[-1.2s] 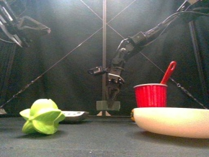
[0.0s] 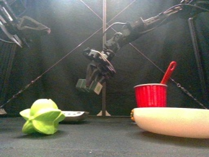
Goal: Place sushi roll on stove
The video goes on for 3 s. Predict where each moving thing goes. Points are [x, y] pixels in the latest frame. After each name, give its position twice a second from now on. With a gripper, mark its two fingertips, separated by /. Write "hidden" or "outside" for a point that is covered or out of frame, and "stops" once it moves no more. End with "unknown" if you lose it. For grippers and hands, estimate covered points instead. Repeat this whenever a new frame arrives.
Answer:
dark green sushi roll: [89, 87] [85, 87] [78, 91] [73, 96] [73, 101] [72, 103] [71, 105]
robot's right gripper: [87, 80]/[94, 85] [81, 78]/[88, 85] [75, 83]/[83, 89] [70, 88]/[79, 93] [69, 93]/[78, 98] [68, 95]/[77, 100] [67, 95]/[78, 100]

